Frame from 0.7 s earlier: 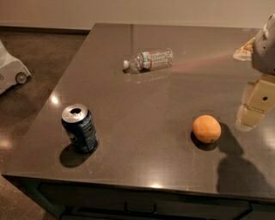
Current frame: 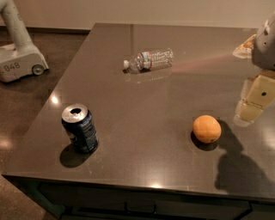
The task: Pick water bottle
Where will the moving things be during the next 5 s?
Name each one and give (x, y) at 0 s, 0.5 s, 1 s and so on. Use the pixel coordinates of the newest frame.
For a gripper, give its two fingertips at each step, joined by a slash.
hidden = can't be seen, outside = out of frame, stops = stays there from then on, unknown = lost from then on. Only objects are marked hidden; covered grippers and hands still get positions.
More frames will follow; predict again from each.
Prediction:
robot gripper: (241, 123)/(235, 53) (221, 106)/(218, 45) (201, 89)/(201, 37) (183, 76)/(186, 32) (174, 73)/(176, 33) (169, 73)/(171, 35) (165, 74)/(166, 37) (160, 75)/(162, 39) (158, 76)/(158, 41) (157, 71)/(156, 54) (158, 67)/(157, 53)

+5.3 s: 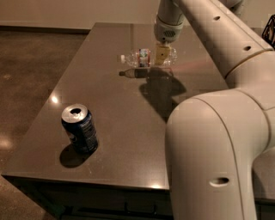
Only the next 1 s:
clear plastic water bottle: (150, 58) (148, 47) (146, 37)
robot gripper: (158, 64)/(158, 52) (158, 55)/(156, 42) (157, 46)/(155, 32)

